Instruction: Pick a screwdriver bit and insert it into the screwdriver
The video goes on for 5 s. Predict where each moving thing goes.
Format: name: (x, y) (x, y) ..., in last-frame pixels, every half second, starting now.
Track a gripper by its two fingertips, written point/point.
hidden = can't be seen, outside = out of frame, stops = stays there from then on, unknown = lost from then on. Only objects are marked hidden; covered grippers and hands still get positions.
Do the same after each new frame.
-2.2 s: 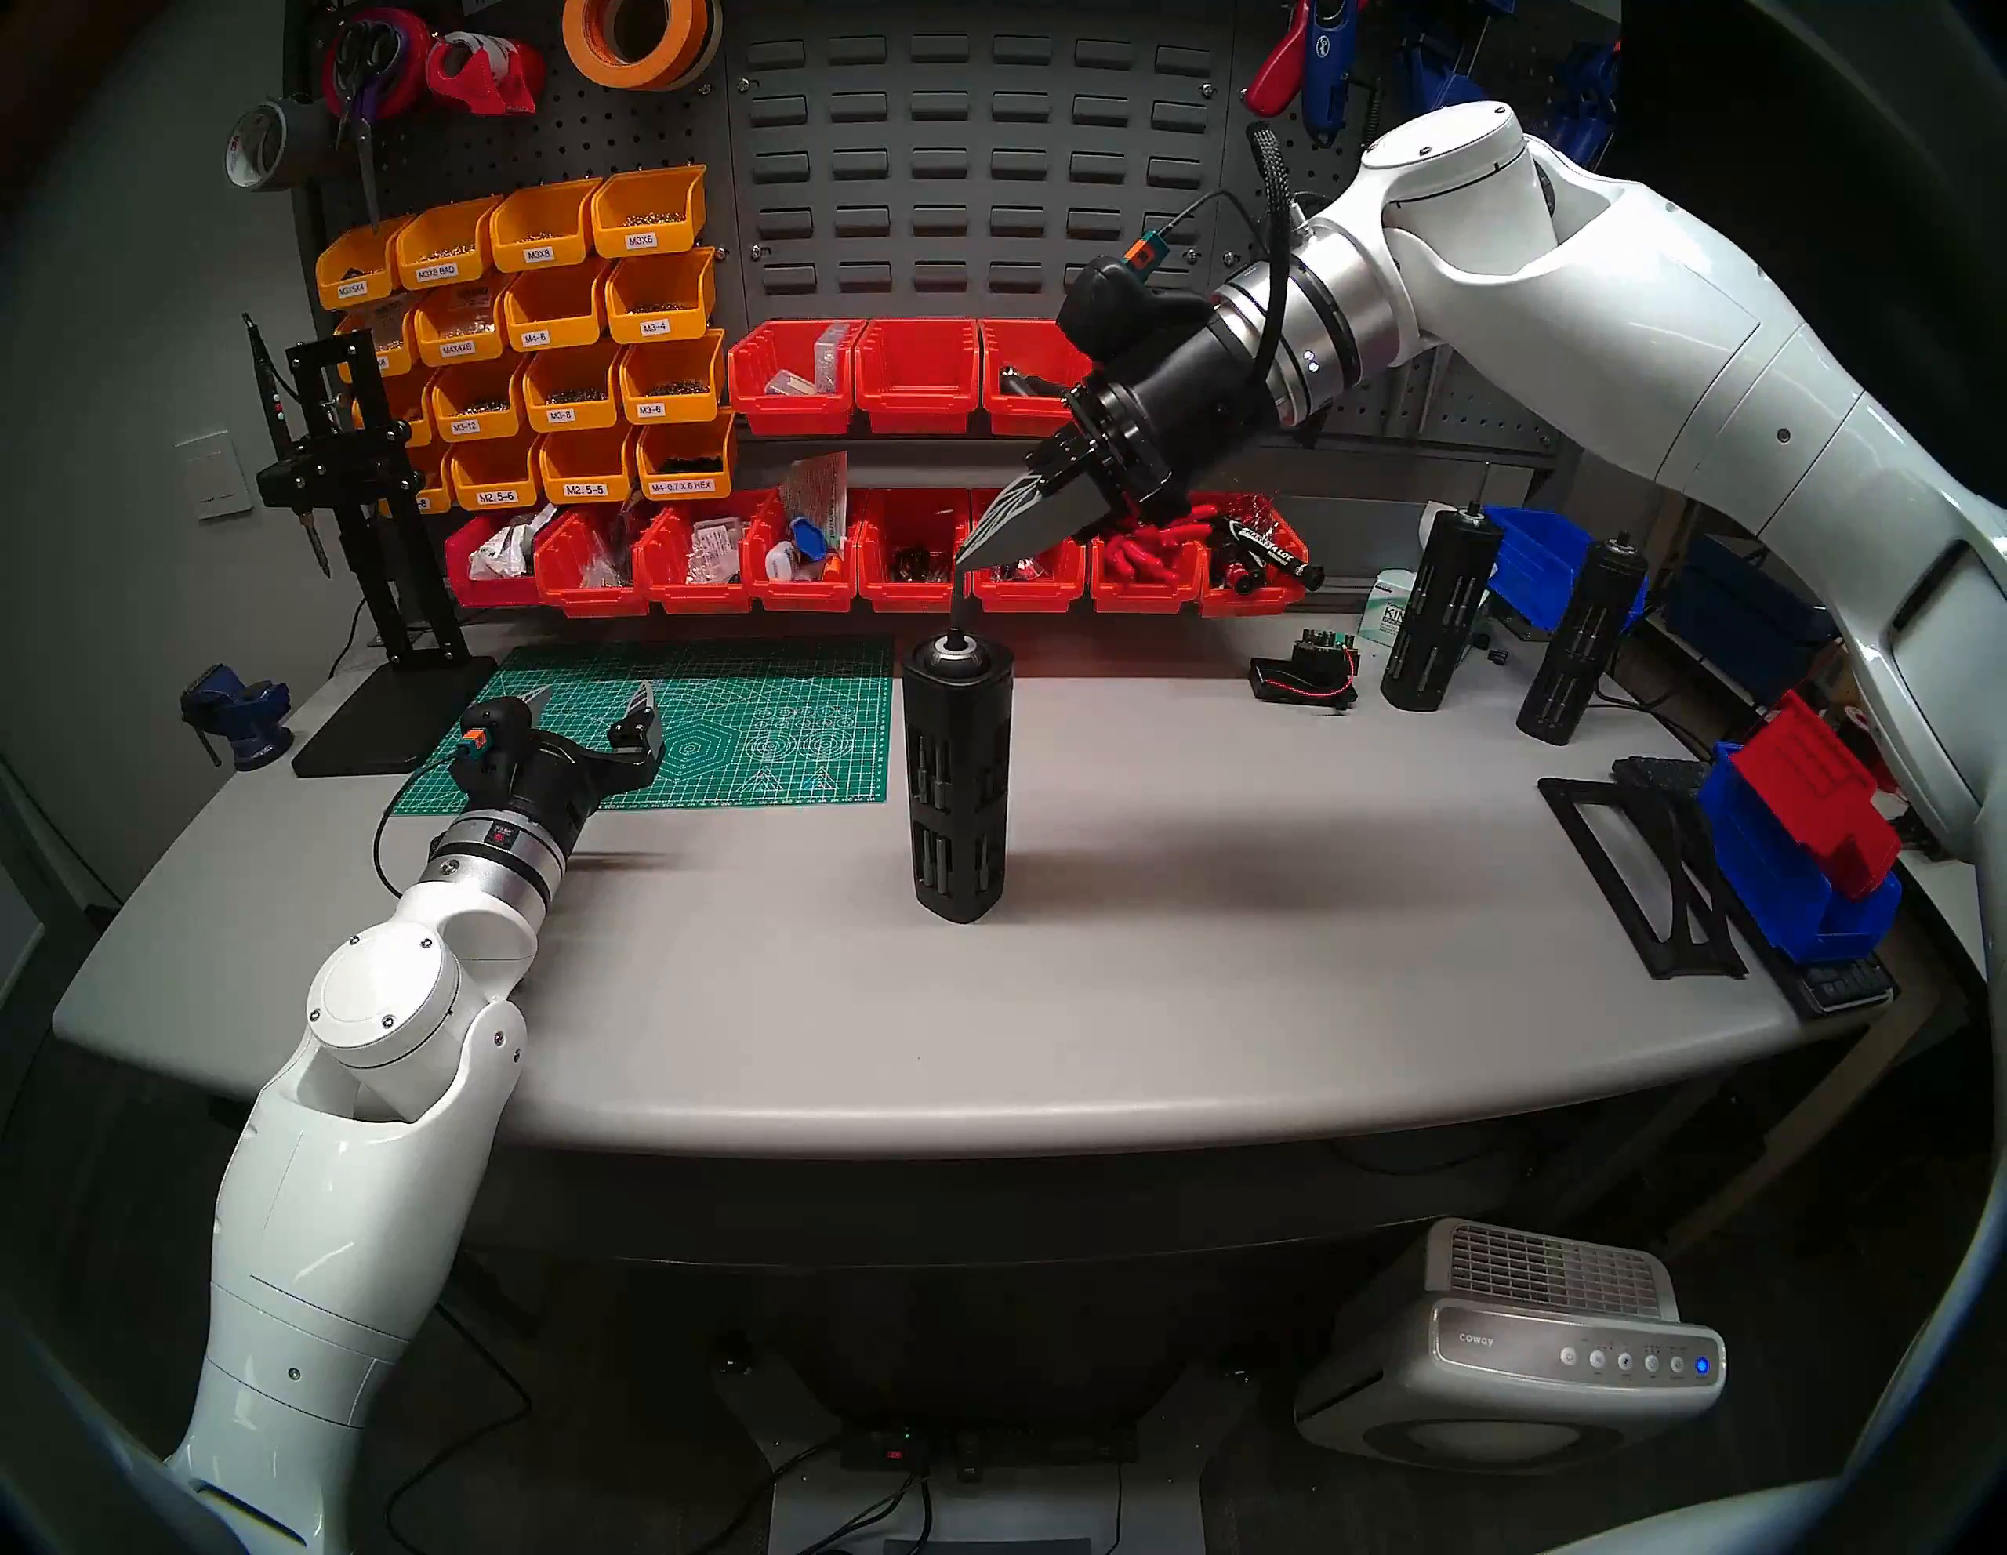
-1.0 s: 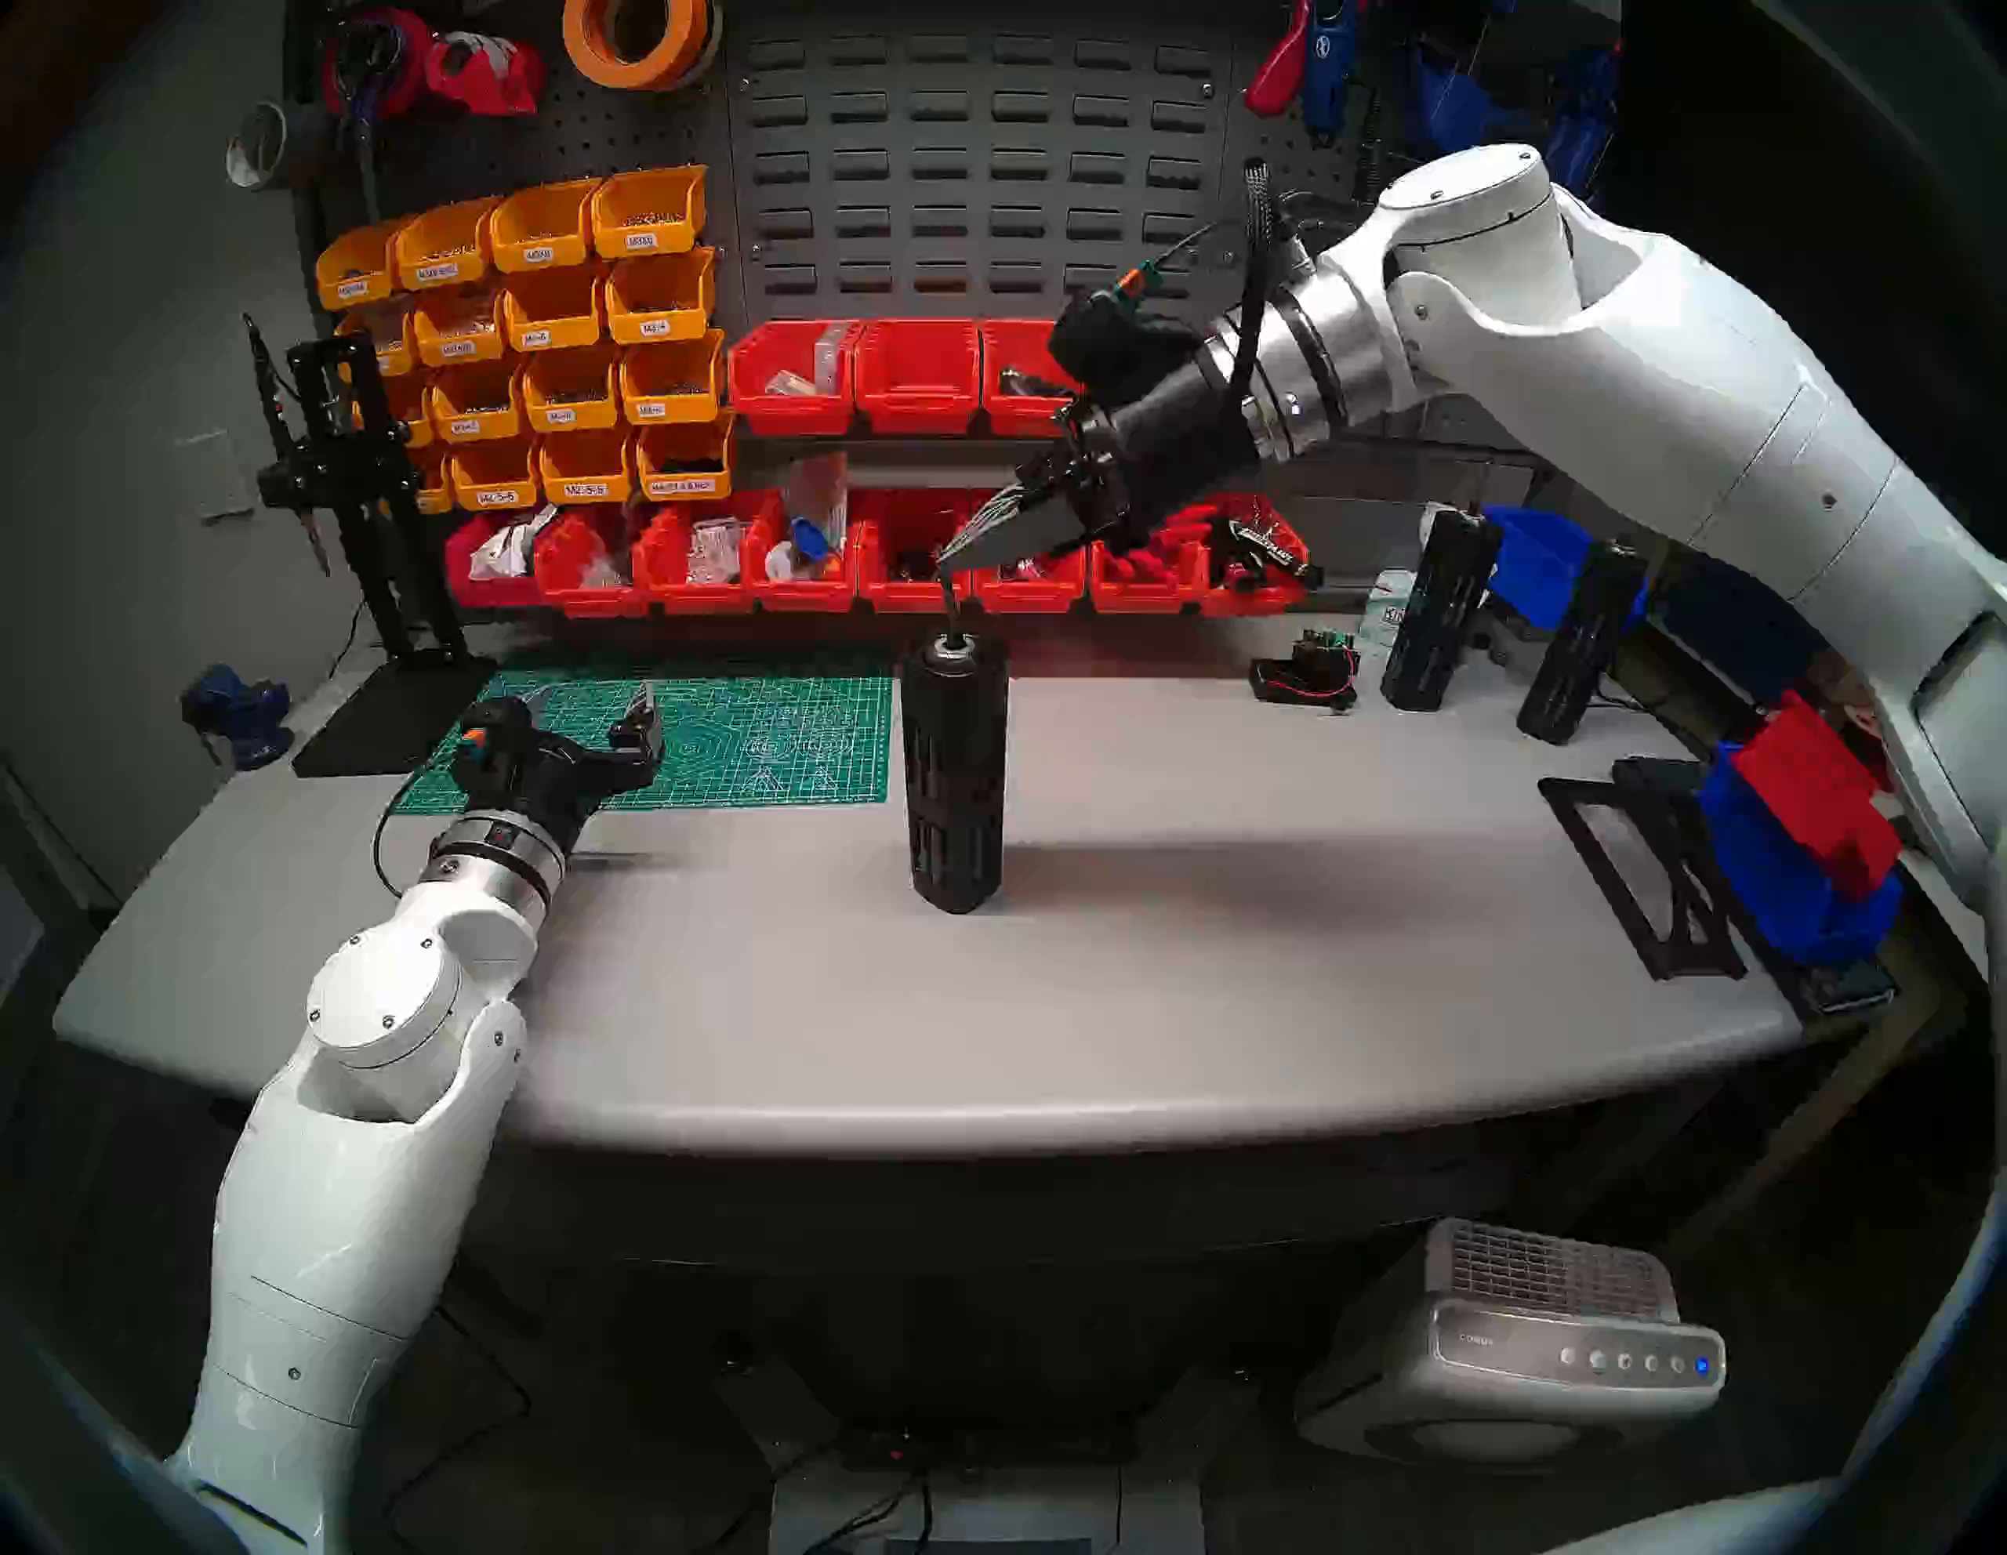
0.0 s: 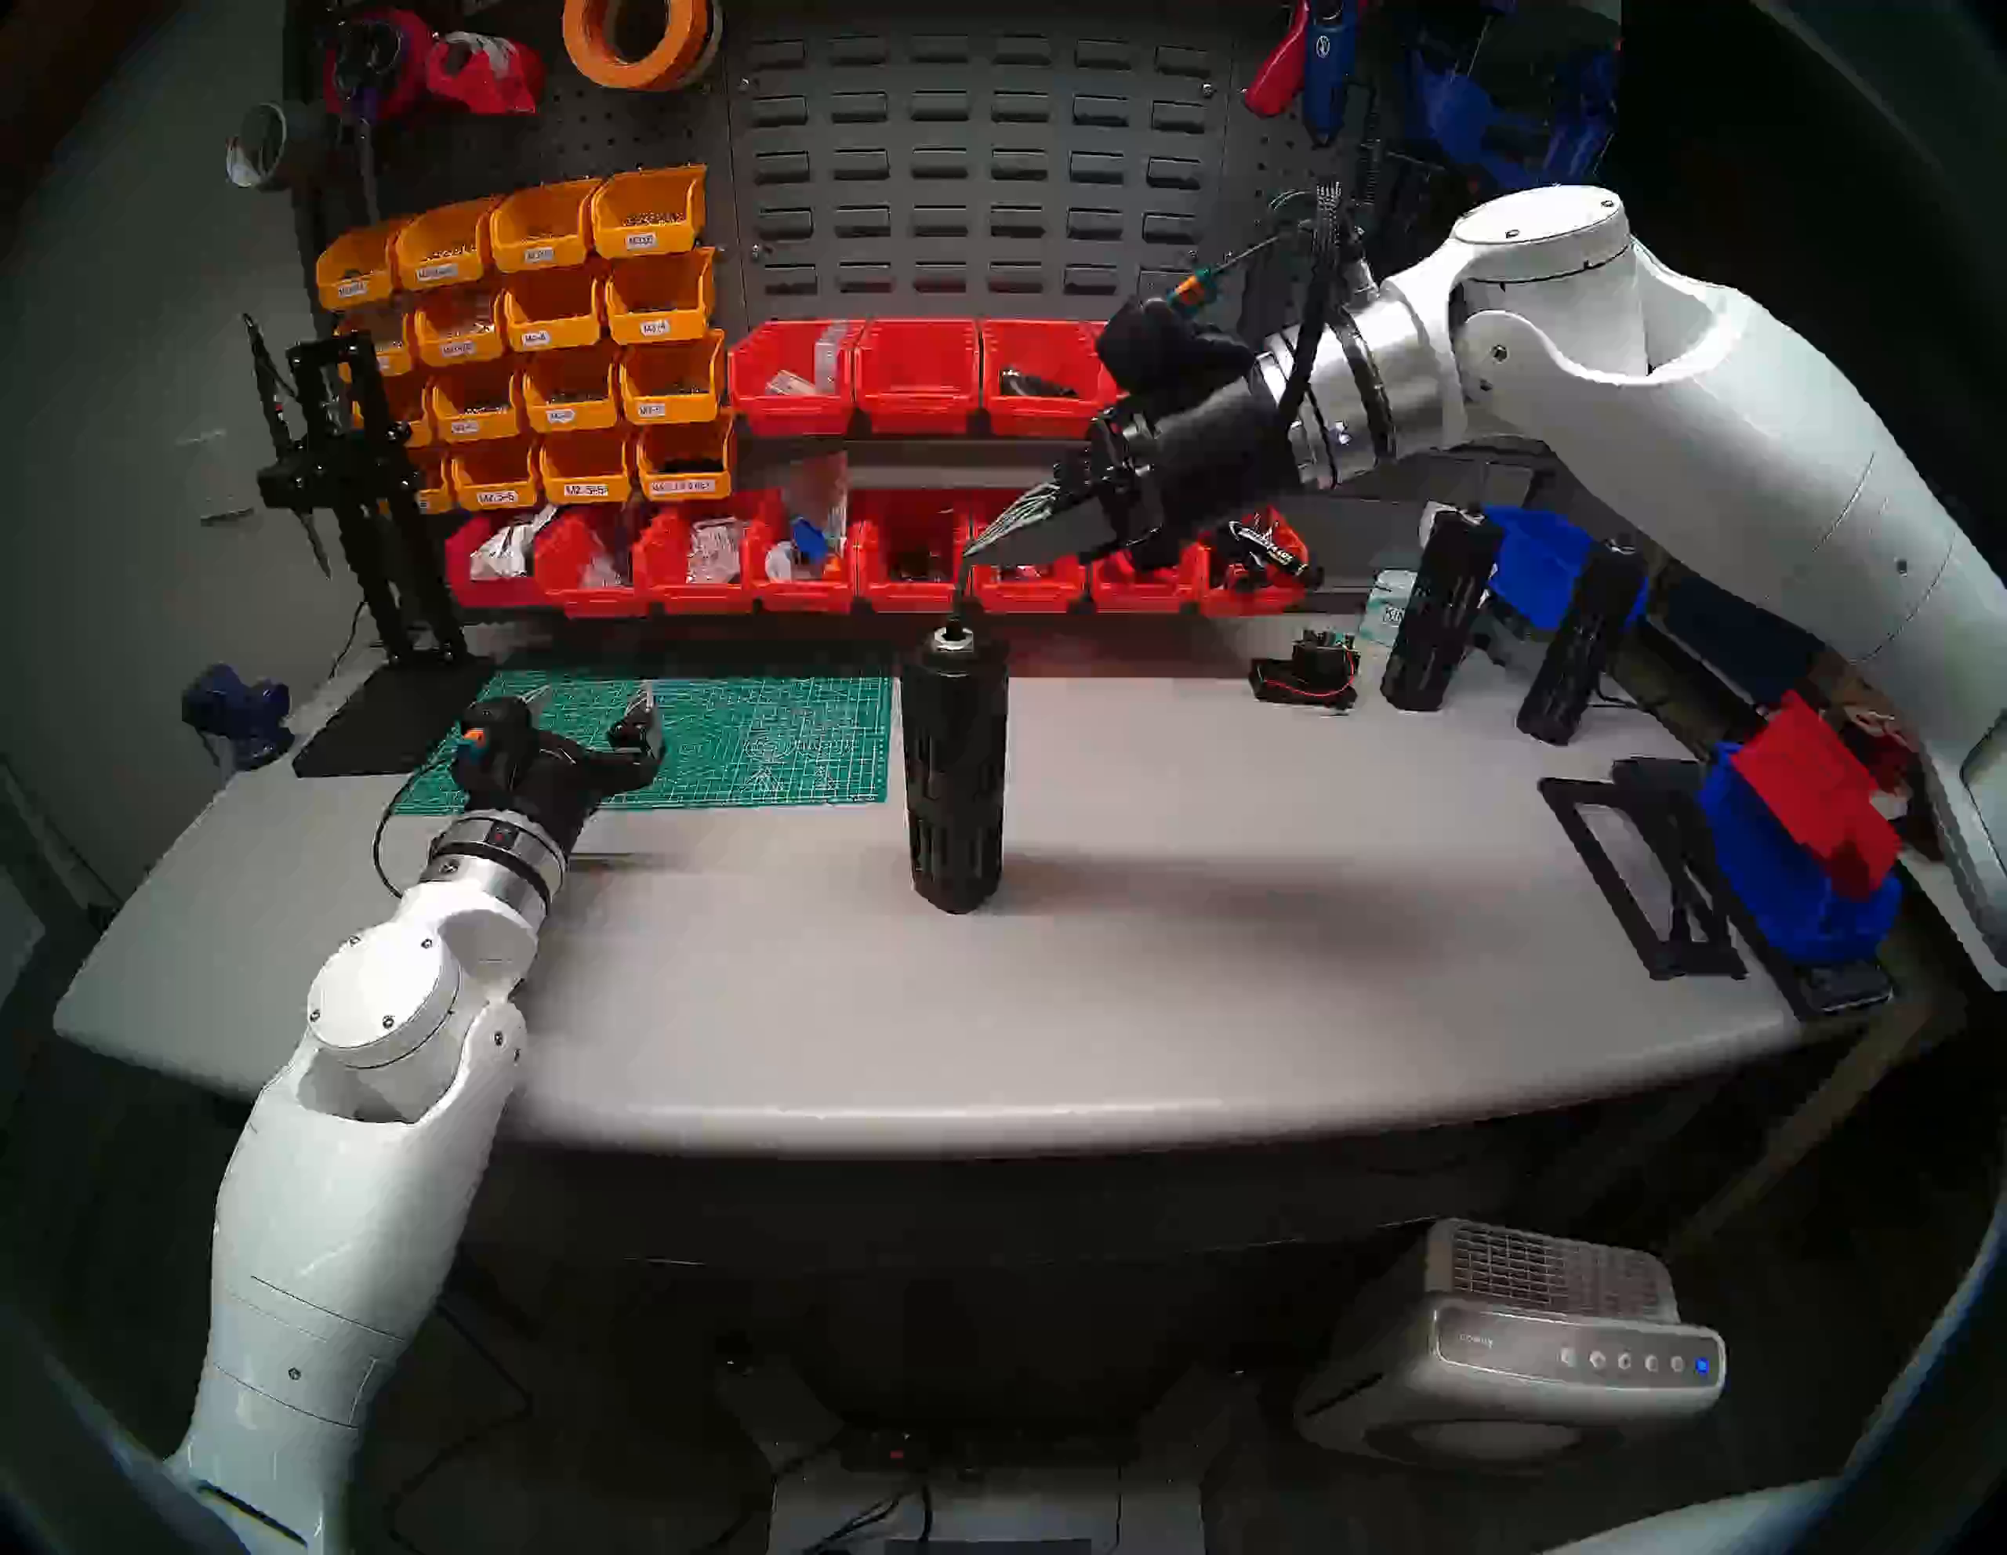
robot's right gripper: (1038, 526)/(1038, 528) (1040, 513)/(1039, 514) (1028, 528)/(1028, 530) (1040, 516)/(1040, 517) (1046, 481)/(1046, 482) (1047, 486)/(1047, 487) stops

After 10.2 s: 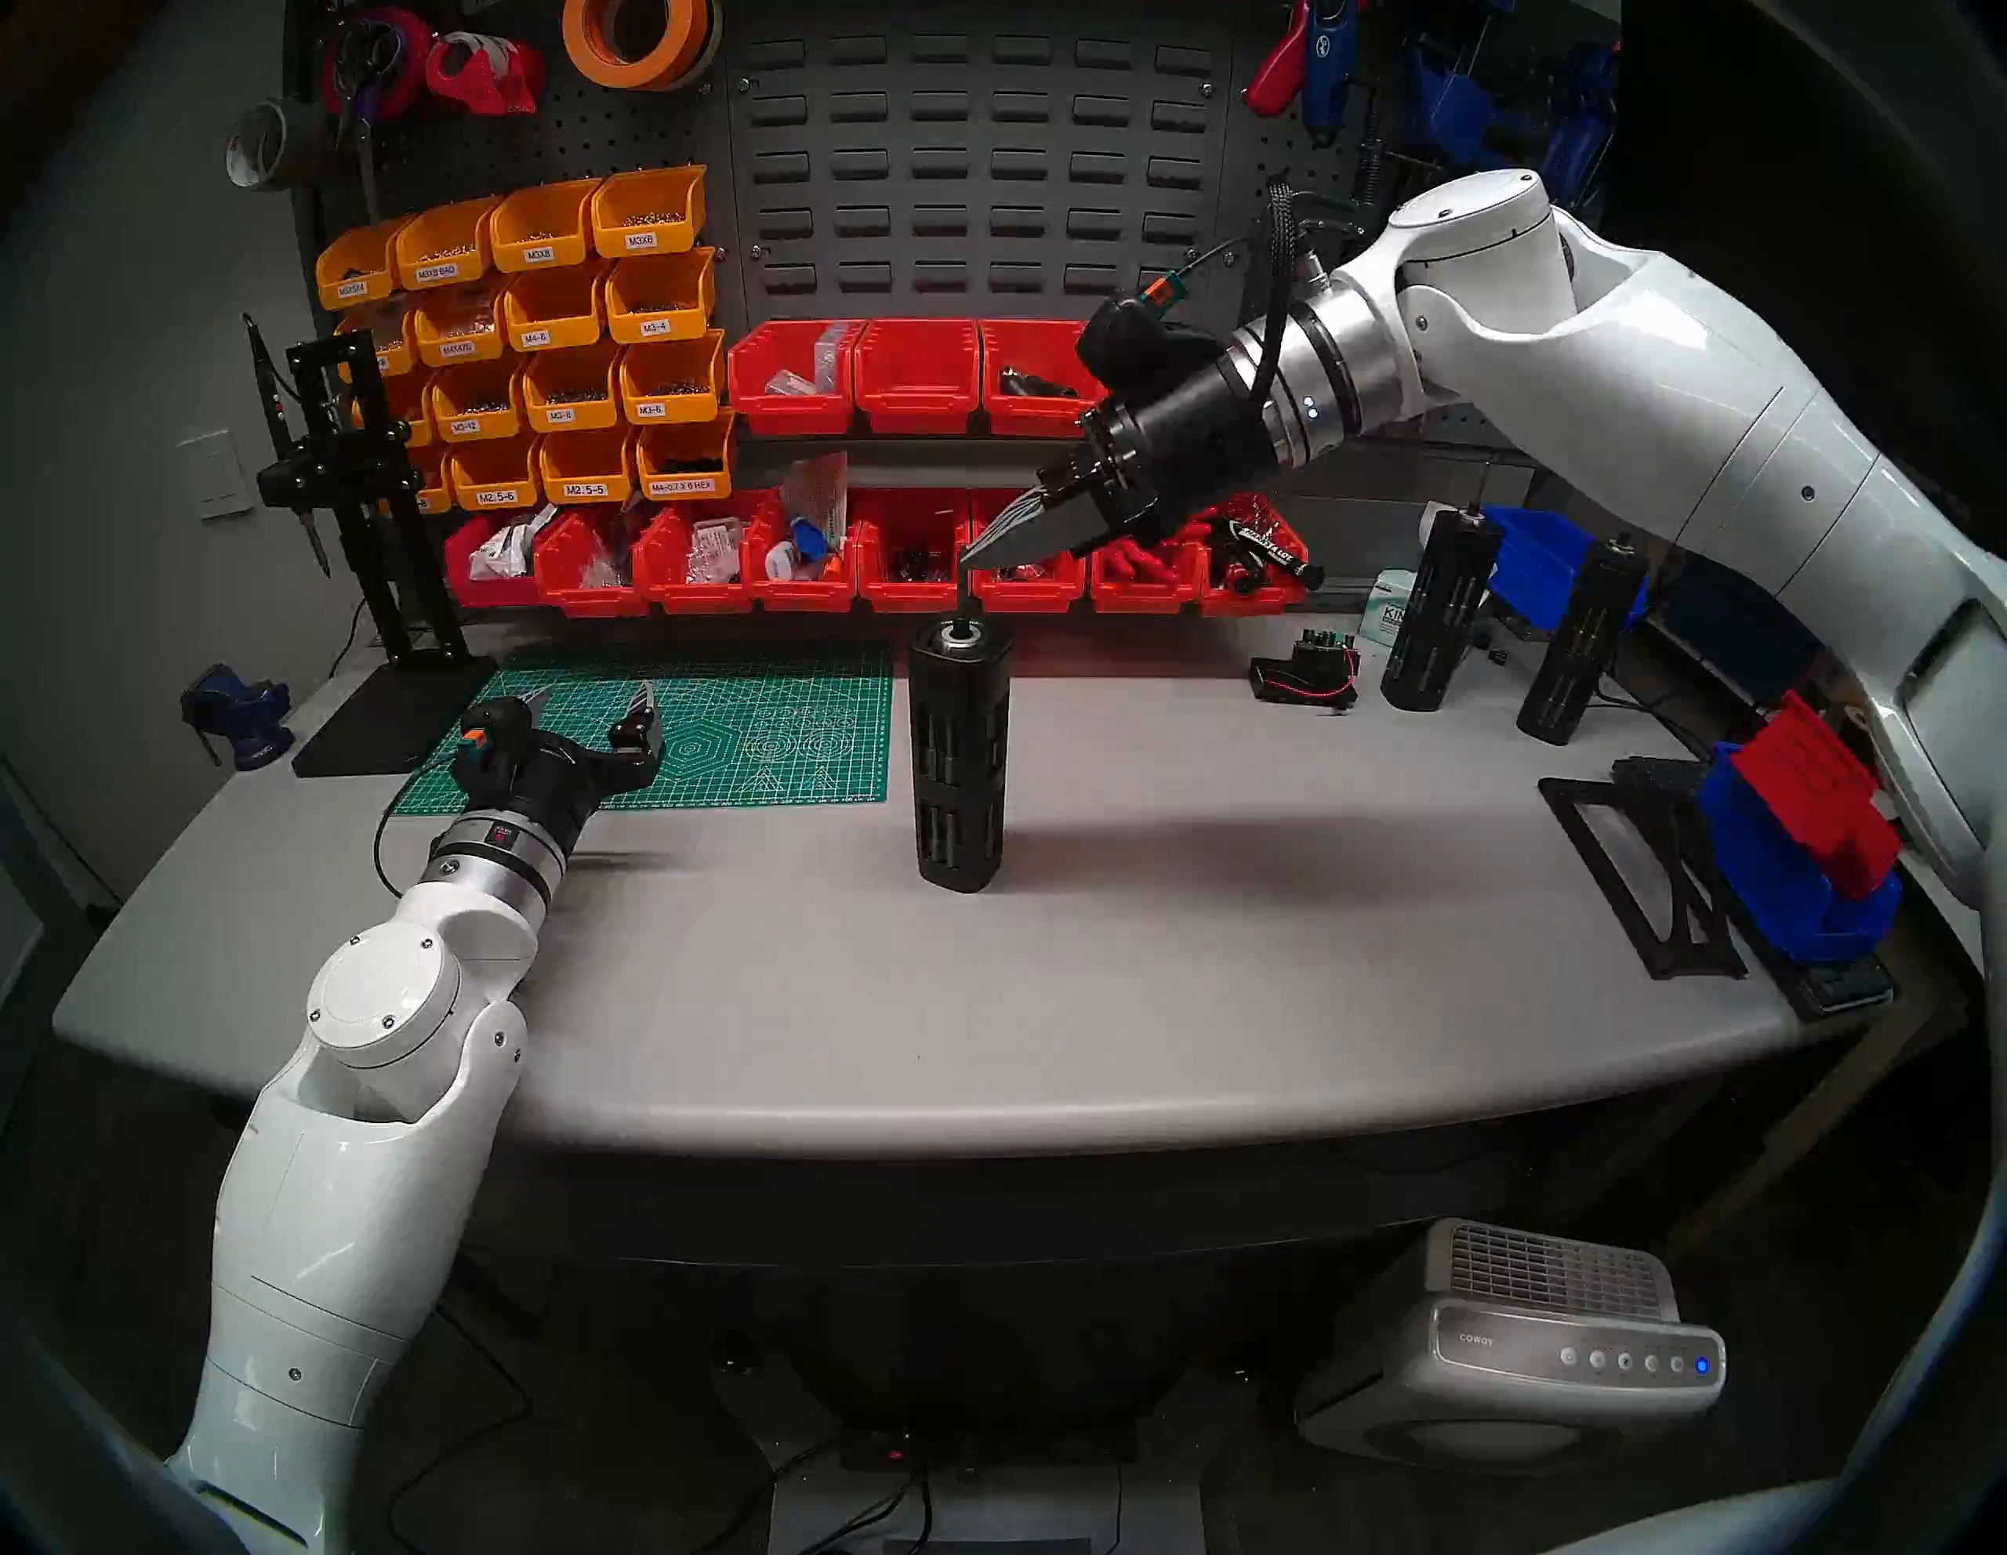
robot's right gripper: (1032, 529)/(1032, 531) (1035, 530)/(1035, 531) (1042, 531)/(1042, 532) (1048, 527)/(1048, 528) (1050, 525)/(1051, 529) (1039, 530)/(1041, 547) (1048, 520)/(1051, 540) (1092, 486)/(1099, 517) (1150, 458)/(1159, 508) (1208, 484)/(1206, 542) (1253, 507)/(1237, 564)

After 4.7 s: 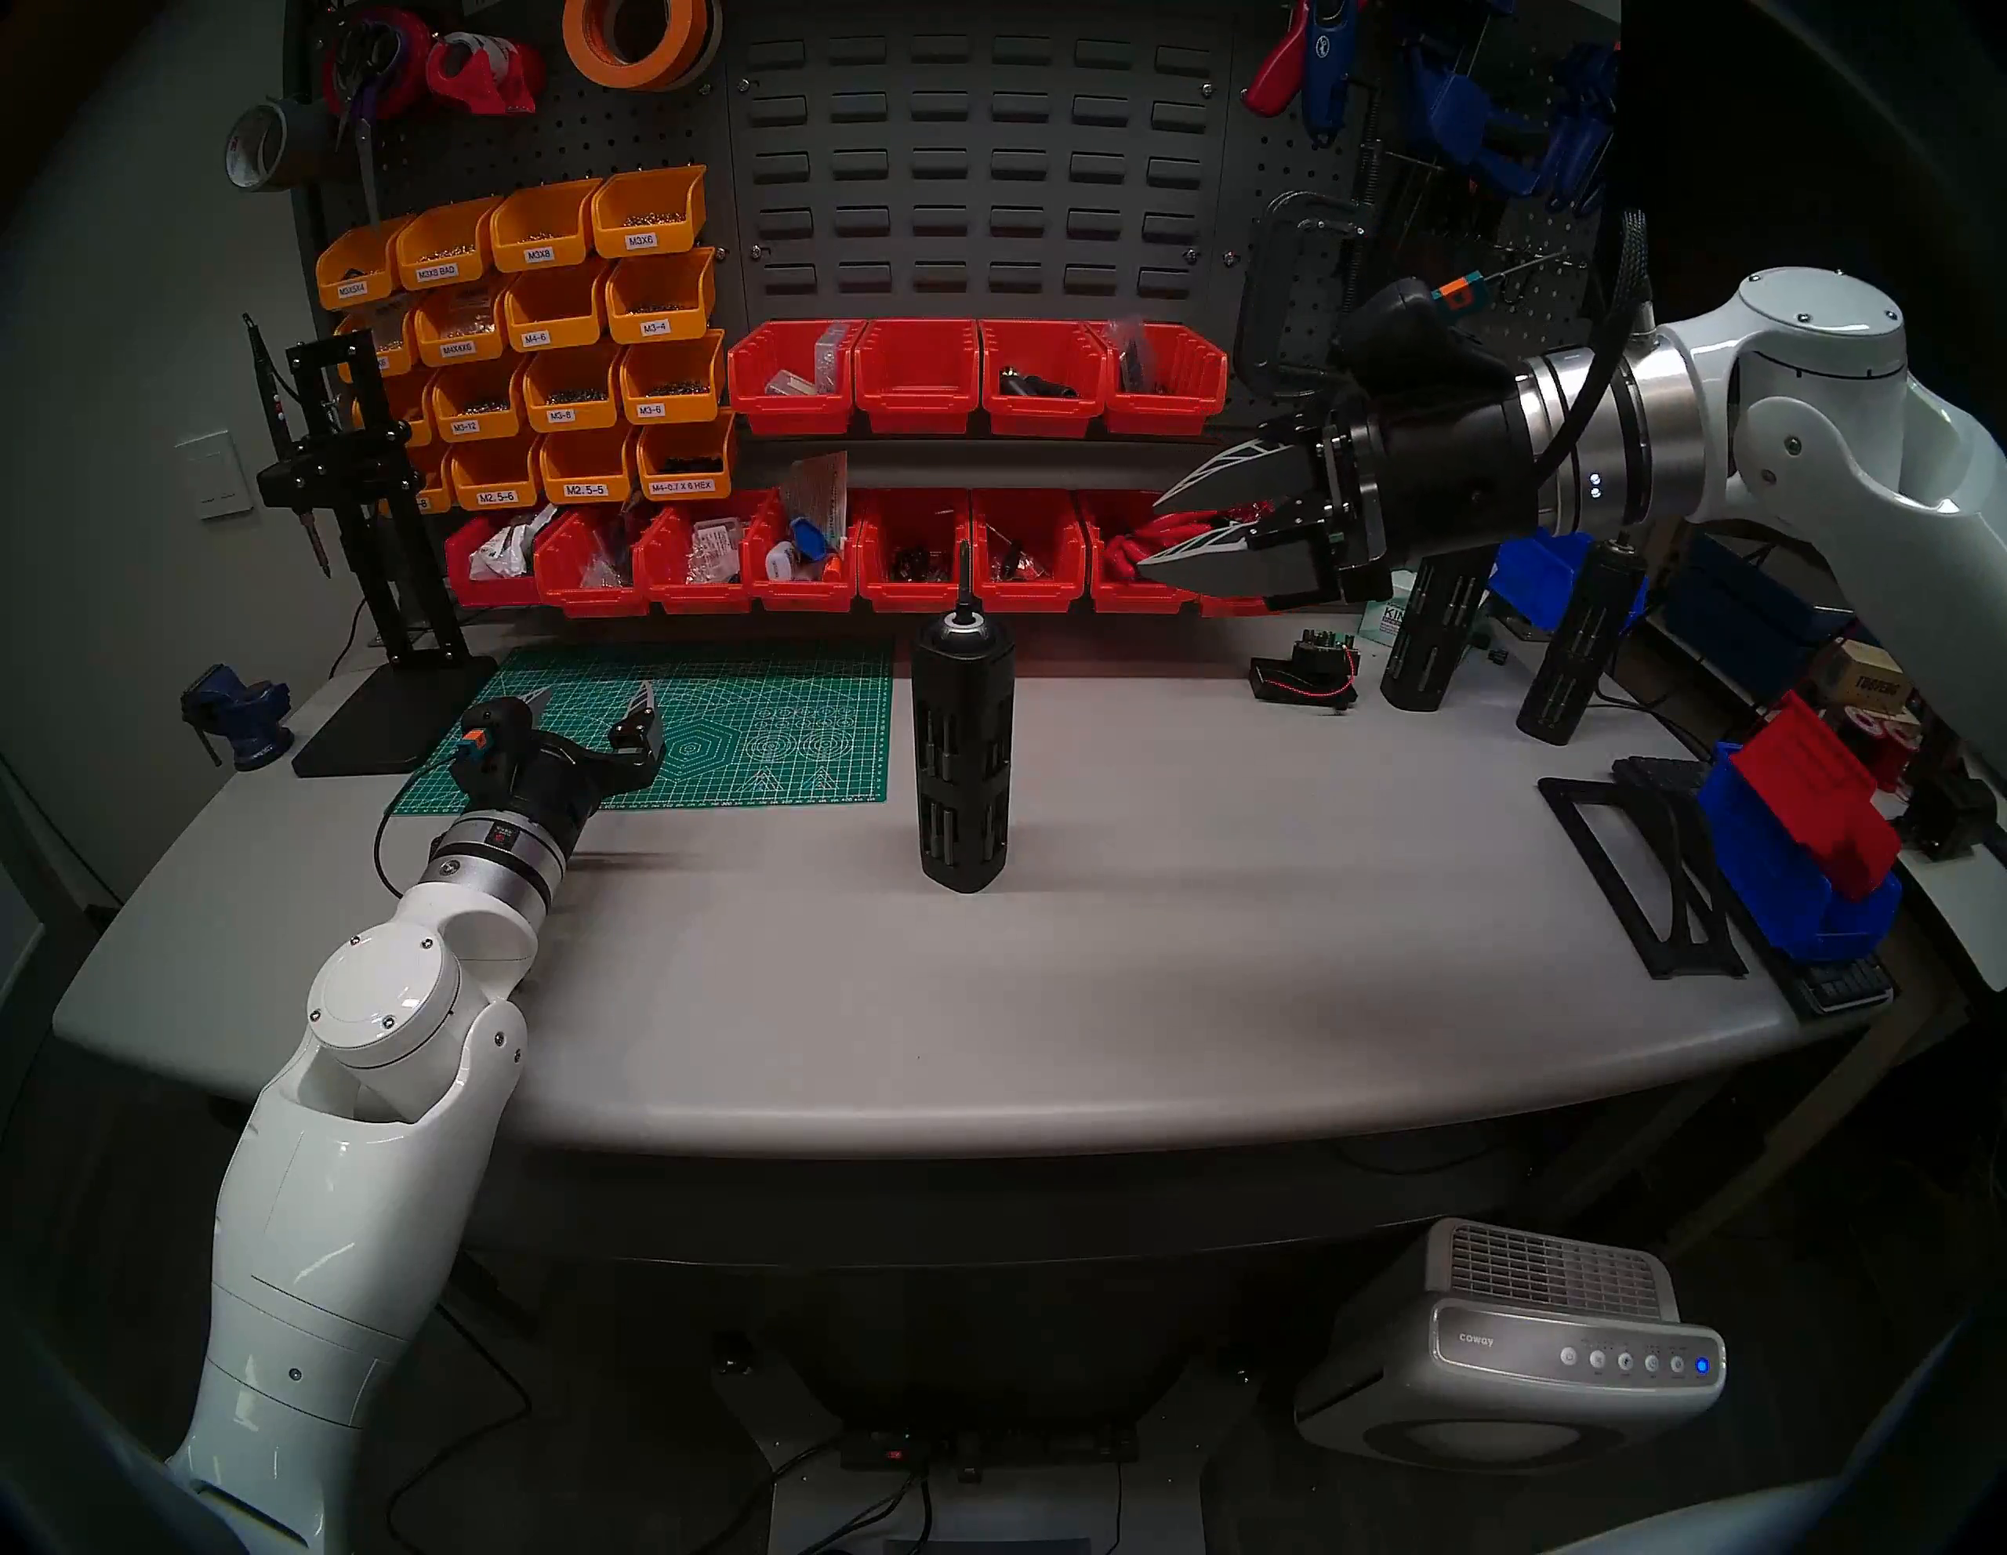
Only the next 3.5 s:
robot's right gripper: (1230, 489)/(1223, 546) (1258, 508)/(1236, 564) (1271, 516)/(1234, 570) (1285, 533)/(1235, 584) (1294, 540)/(1234, 588) (1291, 540)/(1225, 587) (1300, 525)/(1216, 579) (1307, 518)/(1220, 570)

